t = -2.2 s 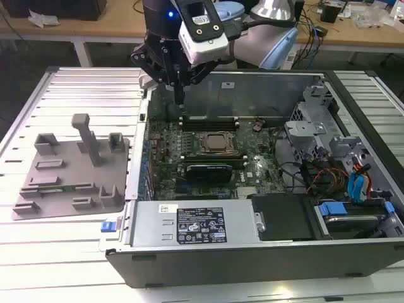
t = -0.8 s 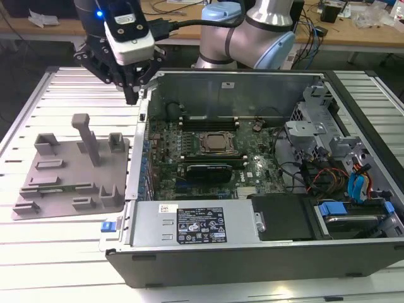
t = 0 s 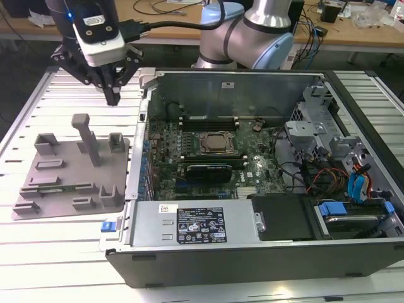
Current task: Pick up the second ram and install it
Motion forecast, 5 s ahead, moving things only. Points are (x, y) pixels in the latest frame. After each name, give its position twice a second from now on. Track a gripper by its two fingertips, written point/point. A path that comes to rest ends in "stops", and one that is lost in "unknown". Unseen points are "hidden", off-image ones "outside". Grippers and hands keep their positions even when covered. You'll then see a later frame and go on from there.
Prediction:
gripper: (112, 111)/(112, 111) (97, 112)/(97, 112) (78, 112)/(78, 112) (67, 113)/(67, 113) (48, 114)/(48, 114) (34, 117)/(34, 117) (31, 124)/(31, 124) stops

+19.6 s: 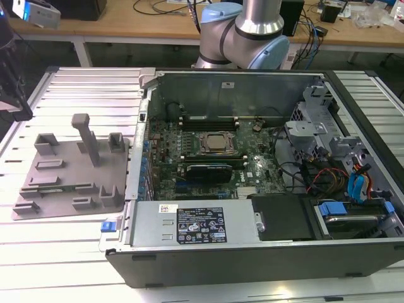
gripper: (21, 127)/(21, 127) (21, 127)/(21, 127) (21, 127)/(21, 127) (22, 128)/(22, 128) (22, 128)/(22, 128) (23, 128)/(23, 128) (24, 128)/(24, 128) (26, 124)/(21, 132) (28, 125)/(22, 135) (31, 130)/(25, 141) (33, 134)/(28, 145)

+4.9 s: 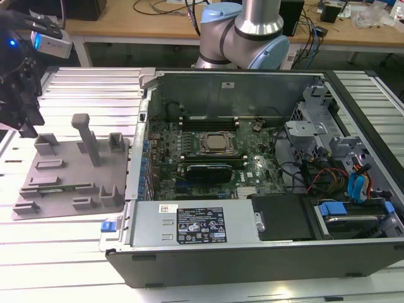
gripper: (33, 133)/(27, 144) (35, 137)/(29, 148) (36, 140)/(31, 151) (38, 143)/(33, 153) (39, 145)/(34, 156) (40, 147)/(35, 157) (41, 149)/(36, 159) (42, 150)/(37, 161) (43, 157)/(38, 167) (44, 162)/(39, 173) (45, 166)/(40, 176)

